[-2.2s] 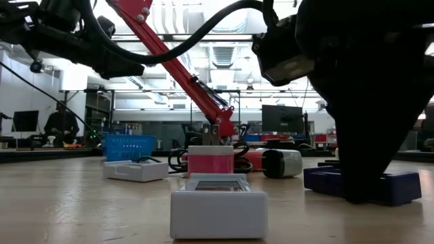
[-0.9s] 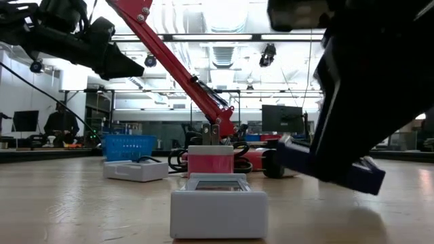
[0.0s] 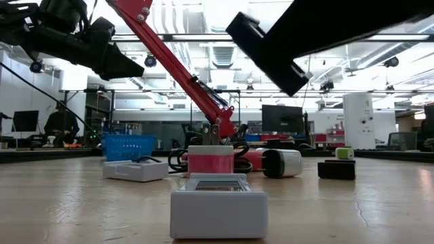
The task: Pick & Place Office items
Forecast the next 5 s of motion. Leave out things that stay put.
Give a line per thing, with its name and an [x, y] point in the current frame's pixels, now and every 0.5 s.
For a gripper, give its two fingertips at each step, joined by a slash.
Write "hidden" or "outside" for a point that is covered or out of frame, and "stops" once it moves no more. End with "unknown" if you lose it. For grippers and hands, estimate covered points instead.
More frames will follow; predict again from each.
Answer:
dark blue rectangular device: [269, 54] [265, 62] [287, 61] [397, 53] hidden hidden hidden hidden hidden hidden hidden
robot's right gripper: [257, 63]/[263, 63] [252, 72]/[255, 74] [270, 73]/[269, 80] [390, 58]/[376, 65] outside outside outside outside outside outside outside

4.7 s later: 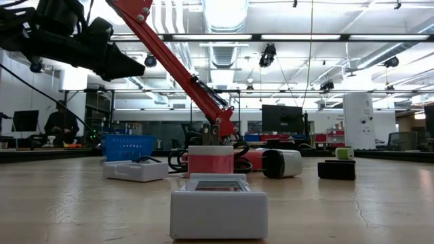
robot's left gripper: [144, 73]/[145, 69] [144, 73]/[145, 69] [144, 73]/[145, 69] [144, 73]/[145, 69] [142, 64]/[131, 56] [142, 84]/[127, 76] [112, 106]/[88, 94] [97, 103]/[61, 87] [109, 125]/[69, 110] [128, 129]/[99, 124] [115, 131]/[91, 132]
robot's right gripper: outside outside outside outside [415, 52]/[402, 59] [381, 50]/[371, 57] [386, 74]/[375, 75] [382, 90]/[368, 93] [361, 58]/[340, 77] [294, 117]/[289, 125] [218, 135]/[231, 137]

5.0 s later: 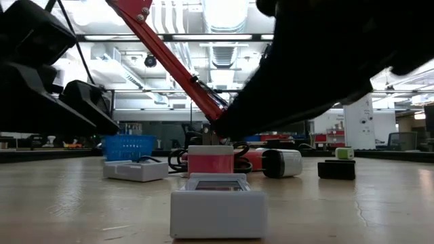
flat white box: [136, 171] [136, 171] [136, 171] [136, 171] [136, 171] [136, 171] [136, 171] [129, 170] [122, 169] stops
black power cord with plug: [209, 159] [209, 159] [209, 159] [209, 159] [209, 159] [209, 159] [209, 159] [205, 160] [199, 160] stops
robot's left gripper: [115, 131]/[91, 132] [113, 129]/[93, 131] [111, 130]/[91, 131] [111, 130]/[91, 131] [111, 130]/[91, 131] [111, 130]/[91, 131] [111, 130]/[91, 131] [111, 130]/[91, 131] [111, 130]/[90, 131] [87, 106]/[62, 101] outside
robot's right gripper: [218, 135]/[231, 137] [209, 135]/[224, 138] [207, 149]/[223, 151] [203, 154]/[220, 155] [205, 155]/[217, 156] [206, 158]/[215, 158] [203, 161]/[213, 162] [206, 163]/[212, 163] [211, 168]/[211, 168] [215, 172]/[216, 172] [240, 197]/[242, 193]

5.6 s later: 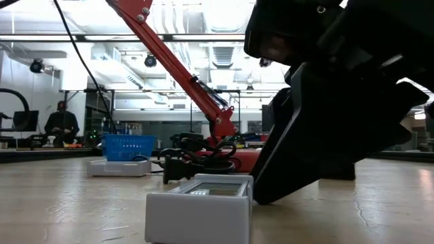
pink wall charger: hidden hidden hidden hidden hidden hidden [19, 91] [45, 65] [61, 58] [100, 58] [132, 66]
white device with display: [200, 210] [200, 210] [200, 210] [200, 210] [200, 210] [200, 210] [196, 211] [192, 213] stops
robot's left gripper: outside outside outside outside outside outside [46, 92]/[37, 91] [58, 68]/[45, 66] [67, 41]/[54, 36] [109, 35]/[100, 31] [145, 68]/[144, 66]
robot's right gripper: [276, 223]/[264, 202] [286, 232]/[267, 206] [286, 233]/[266, 207] [283, 229]/[264, 205] [279, 226]/[261, 203] [274, 222]/[257, 200] [256, 210]/[245, 188] [219, 178]/[213, 161] [215, 170]/[209, 156] stops

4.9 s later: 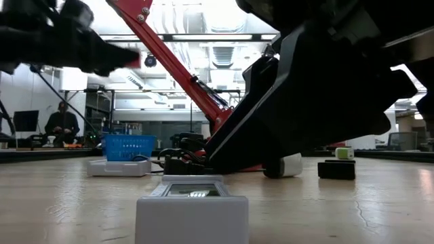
pink wall charger: [132, 59] [136, 96] [133, 112] hidden hidden hidden hidden hidden hidden hidden hidden
robot's left gripper: [142, 60]/[140, 57] [140, 96]/[143, 95] [136, 113]/[141, 113] [136, 127]/[141, 129] [126, 140]/[130, 143] [126, 141]/[130, 144] [124, 140]/[132, 145] [124, 127]/[133, 132] [111, 96]/[120, 97] [81, 84]/[85, 79] [12, 89]/[7, 76]
robot's right gripper: [215, 169]/[209, 155] [217, 171]/[211, 157] [216, 171]/[211, 157] [221, 173]/[214, 159] [225, 175]/[216, 161] [225, 175]/[216, 161] [225, 175]/[216, 161] [225, 175]/[216, 161] [224, 174]/[215, 160] [227, 177]/[216, 162] [238, 189]/[224, 172]

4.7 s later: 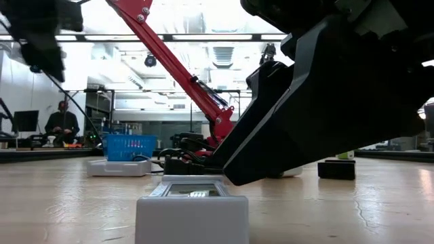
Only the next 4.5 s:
robot's left gripper: [64, 82]/[63, 72] outside outside outside outside outside outside outside outside outside
robot's right gripper: [230, 180]/[218, 164] [251, 200]/[234, 181] [278, 218]/[251, 192] [298, 228]/[261, 198] [321, 221]/[274, 192] [320, 215]/[273, 187] [317, 213]/[272, 186] [313, 210]/[269, 184] [304, 200]/[263, 178] [274, 176]/[244, 161]

